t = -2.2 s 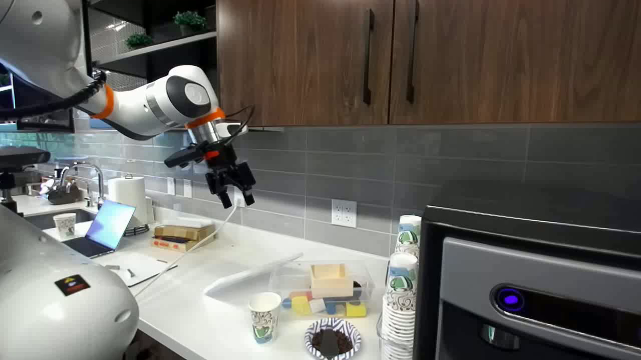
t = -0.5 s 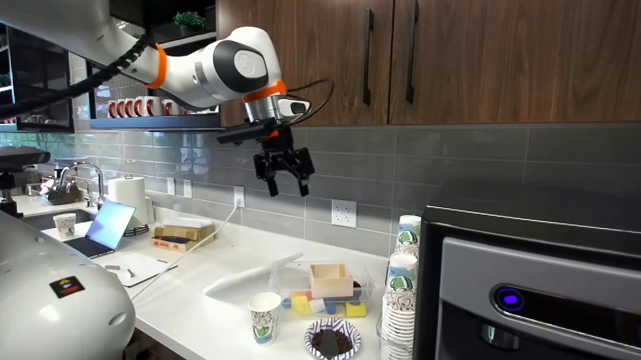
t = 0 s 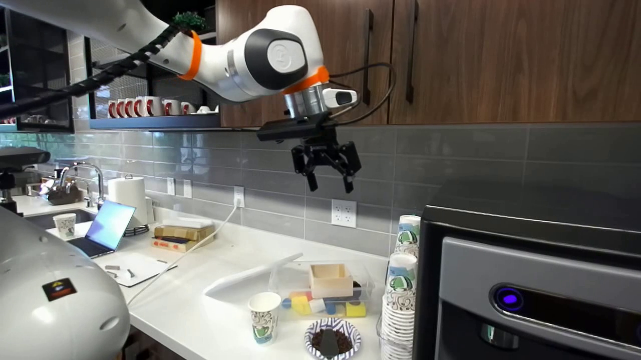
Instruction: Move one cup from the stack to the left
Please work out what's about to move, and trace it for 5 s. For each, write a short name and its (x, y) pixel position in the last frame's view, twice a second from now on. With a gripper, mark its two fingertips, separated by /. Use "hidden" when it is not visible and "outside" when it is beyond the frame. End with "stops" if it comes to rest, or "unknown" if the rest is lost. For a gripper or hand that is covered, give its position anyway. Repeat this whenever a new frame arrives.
gripper: (349, 191)/(316, 191) (382, 206)/(347, 202) (392, 227)/(359, 221) (398, 238)/(365, 232) (400, 243)/(366, 235) (396, 247)/(363, 239) (395, 252)/(364, 244) (398, 254)/(368, 245) (399, 256)/(368, 248) (393, 259)/(377, 255) (390, 257)/(389, 256)

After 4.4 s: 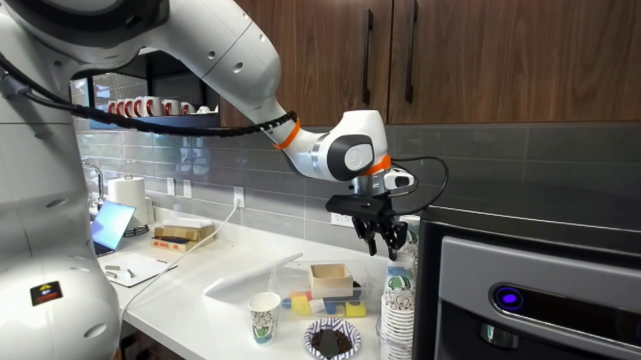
patterned paper cup: (402, 281) (402, 281) (402, 280) (402, 271) (402, 262) (402, 255) (401, 245) (396, 228) (388, 220) (374, 230) (351, 246)
gripper: (394, 260)/(375, 254) (389, 257)/(388, 257) (395, 255)/(394, 255) (395, 248)/(394, 248) (394, 238)/(393, 238) (393, 231)/(392, 231) (392, 220)/(391, 220) (384, 203)/(383, 203) (376, 193)/(375, 193) (365, 207)/(364, 207) (341, 224)/(340, 224)

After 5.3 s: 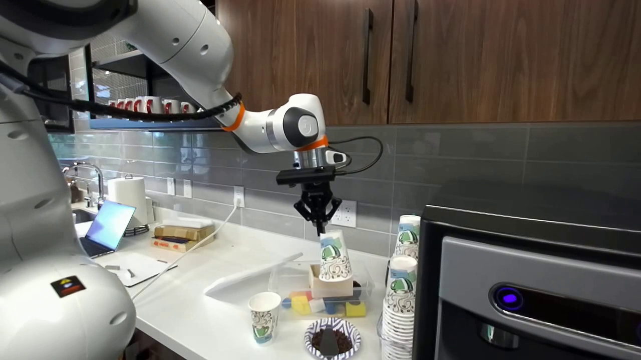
patterned paper cup: (335, 256) (308, 266) (292, 270) (277, 268) (260, 269) (248, 272) (237, 275) (239, 285) (237, 297) (234, 308) (233, 310)
gripper: (323, 236)/(322, 236) (295, 248)/(294, 248) (278, 254)/(277, 255) (260, 256)/(259, 256) (244, 257)/(243, 257) (234, 254)/(233, 254) (225, 257)/(224, 257) (233, 266)/(232, 266) (231, 279)/(231, 279) (229, 289)/(228, 289) (233, 289)/(226, 290)

